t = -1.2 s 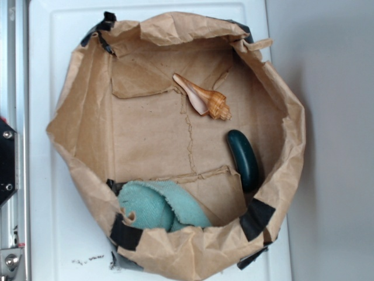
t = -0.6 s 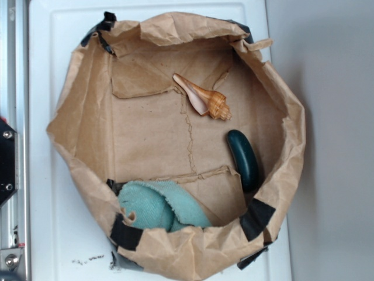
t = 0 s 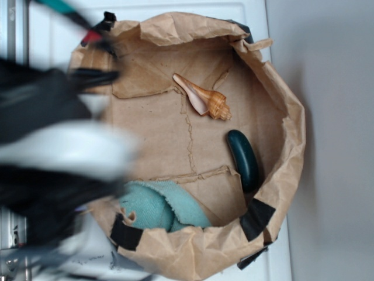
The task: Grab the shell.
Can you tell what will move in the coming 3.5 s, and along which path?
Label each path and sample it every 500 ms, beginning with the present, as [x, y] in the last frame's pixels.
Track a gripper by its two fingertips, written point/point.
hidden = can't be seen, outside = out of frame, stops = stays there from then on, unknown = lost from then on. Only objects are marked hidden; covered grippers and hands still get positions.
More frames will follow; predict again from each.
robot's right gripper: [101, 129]/[87, 211] [187, 110]/[180, 184] [188, 110]/[181, 184] [223, 104]/[210, 165] [218, 95]/[204, 147] [218, 89]/[207, 139] [222, 98]/[212, 145] [217, 108]/[210, 146]

